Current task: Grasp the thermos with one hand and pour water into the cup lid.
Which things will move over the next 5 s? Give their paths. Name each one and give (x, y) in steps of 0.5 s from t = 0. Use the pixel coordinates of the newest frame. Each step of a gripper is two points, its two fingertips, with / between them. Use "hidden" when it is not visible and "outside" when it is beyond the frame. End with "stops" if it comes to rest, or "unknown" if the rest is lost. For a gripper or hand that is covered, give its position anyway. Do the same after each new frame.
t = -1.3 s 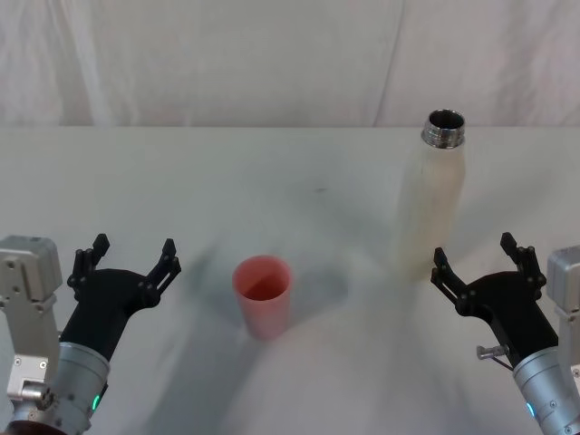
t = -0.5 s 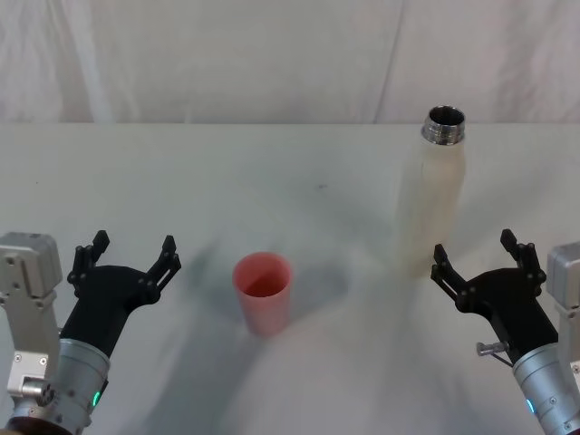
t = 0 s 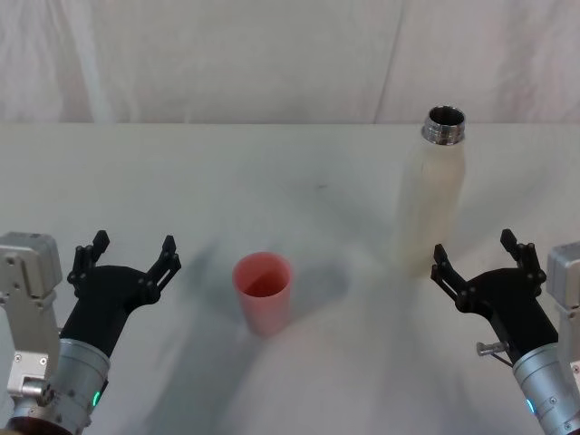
robot's right gripper: (437, 244)/(500, 231) (435, 245)/(497, 233) (427, 236)/(484, 227) (417, 221)/(473, 211) (409, 209)/(465, 197) (404, 202)/(459, 190) (398, 197)/(453, 184) (392, 194)/(446, 179) (394, 192)/(447, 178) stops

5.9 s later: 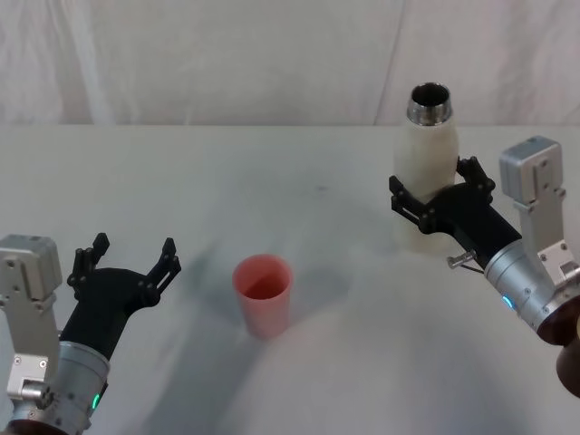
white thermos bottle: (426, 174) (405, 164) (389, 166) (370, 176) (355, 188) (349, 203) (349, 210) stops
robot's right gripper: (392, 174)/(443, 151) (368, 174)/(417, 139) (354, 181)/(398, 137) (339, 199)/(376, 148) (326, 211)/(357, 158) (324, 224)/(348, 170) (326, 242)/(343, 187) (329, 242)/(342, 189) (330, 242)/(339, 190) (329, 244)/(336, 191) (330, 243)/(334, 191)

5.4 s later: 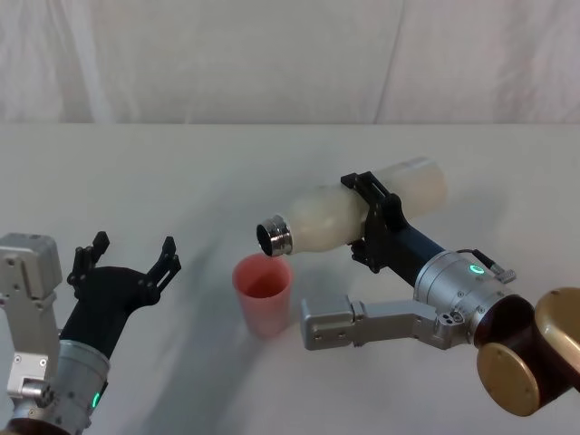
white thermos bottle: (353, 208) (352, 208) (352, 206) (352, 203) (351, 200) (351, 197) stops
robot's right gripper: (334, 238)/(336, 187) (333, 236)/(334, 185) (333, 235)/(333, 183) (335, 231)/(335, 180) (334, 232)/(334, 180) (333, 230)/(332, 179) (333, 227)/(332, 176) (333, 225)/(332, 174) stops

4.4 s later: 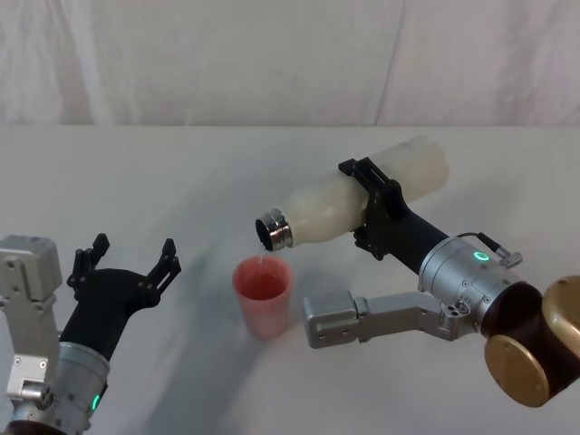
white thermos bottle: (353, 194) (353, 194) (348, 194) (342, 187) (342, 181) (346, 179) (363, 171) (377, 167) (389, 163) (402, 162) (420, 166)
robot's right gripper: (335, 223)/(334, 172) (336, 224)/(335, 172) (328, 224)/(333, 170) (318, 217)/(333, 161) (314, 209)/(338, 152) (318, 207)/(346, 150) (329, 194)/(368, 139) (339, 184)/(383, 132) (346, 174)/(395, 126) (359, 173)/(411, 132) (380, 171)/(434, 143)

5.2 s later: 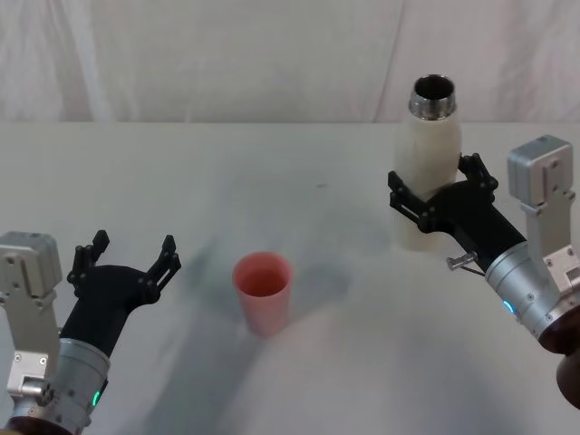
white thermos bottle: (427, 168) (440, 173) (442, 180) (444, 187) (441, 186) (439, 186) (438, 187) (439, 188) stops
robot's right gripper: (388, 171)/(442, 147) (403, 173)/(457, 156) (407, 179)/(460, 162) (410, 182)/(463, 166) (407, 182)/(459, 165) (405, 185)/(457, 169) (404, 187)/(455, 171) (404, 189)/(455, 173) (403, 189)/(457, 173) (403, 189)/(457, 173) (409, 192)/(464, 176)

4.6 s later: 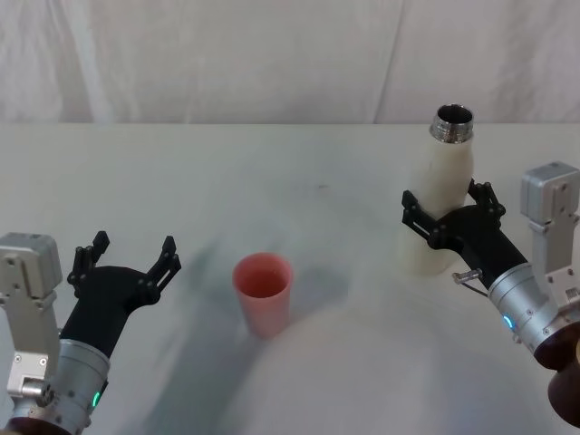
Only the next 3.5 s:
robot's right gripper: (404, 190)/(458, 174) (410, 194)/(465, 178) (410, 204)/(466, 187) (406, 220)/(462, 200) (390, 239)/(445, 216) (386, 255)/(441, 231) (394, 268)/(449, 244) (394, 268)/(449, 244)

